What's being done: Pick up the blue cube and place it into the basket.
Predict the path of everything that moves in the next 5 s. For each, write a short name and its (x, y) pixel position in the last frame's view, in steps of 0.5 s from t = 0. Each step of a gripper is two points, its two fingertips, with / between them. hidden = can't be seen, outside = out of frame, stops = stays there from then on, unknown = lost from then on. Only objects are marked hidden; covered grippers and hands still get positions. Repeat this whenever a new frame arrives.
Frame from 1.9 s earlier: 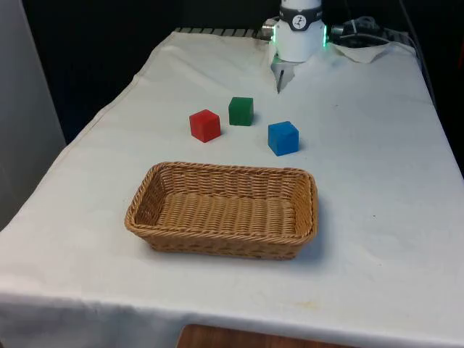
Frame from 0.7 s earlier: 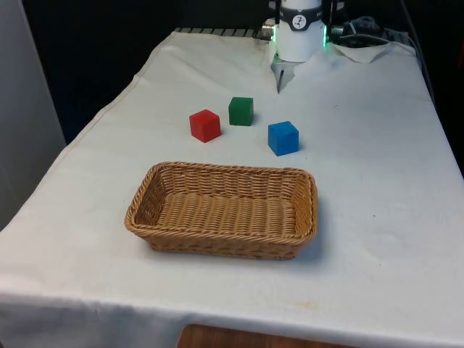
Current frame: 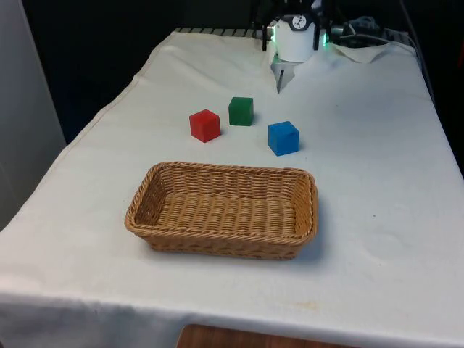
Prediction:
blue cube: (283, 138) (283, 138) (283, 138) (283, 138) (283, 138) (284, 138) (286, 137) (285, 133) (284, 125) (283, 116) (279, 106)
black two-finger gripper: (265, 51)/(316, 49) (262, 70)/(312, 68) (262, 89)/(309, 86) (262, 107)/(307, 103) (263, 128)/(306, 124) (267, 145)/(302, 141) (271, 147)/(299, 142) (270, 143)/(299, 138) (268, 135)/(298, 131) (266, 126)/(297, 123) (261, 117)/(294, 115)

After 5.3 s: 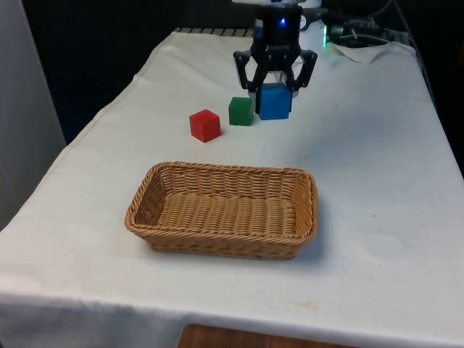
blue cube: (275, 102) (272, 96) (264, 101) (248, 112) (228, 127) (218, 149) (212, 172) (206, 192) (208, 200) (208, 204) (206, 207)
black two-finger gripper: (257, 113)/(291, 111) (254, 107)/(288, 106) (245, 114)/(281, 112) (229, 125)/(266, 124) (209, 139)/(247, 140) (200, 161)/(236, 161) (194, 183)/(230, 184) (188, 203)/(224, 205) (191, 211)/(227, 212) (188, 211)/(231, 212) (181, 205)/(236, 208)

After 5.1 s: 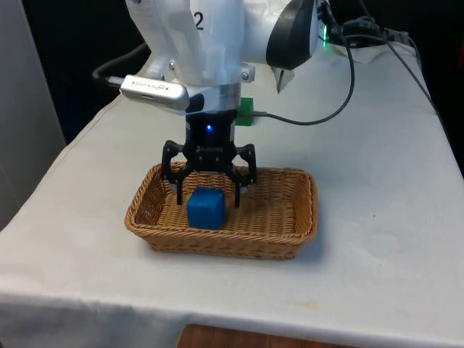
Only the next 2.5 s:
black two-finger gripper: (179, 204)/(237, 207) (183, 179)/(241, 181) (187, 154)/(244, 156) (191, 128)/(248, 130) (197, 107)/(252, 108) (202, 85)/(257, 86)

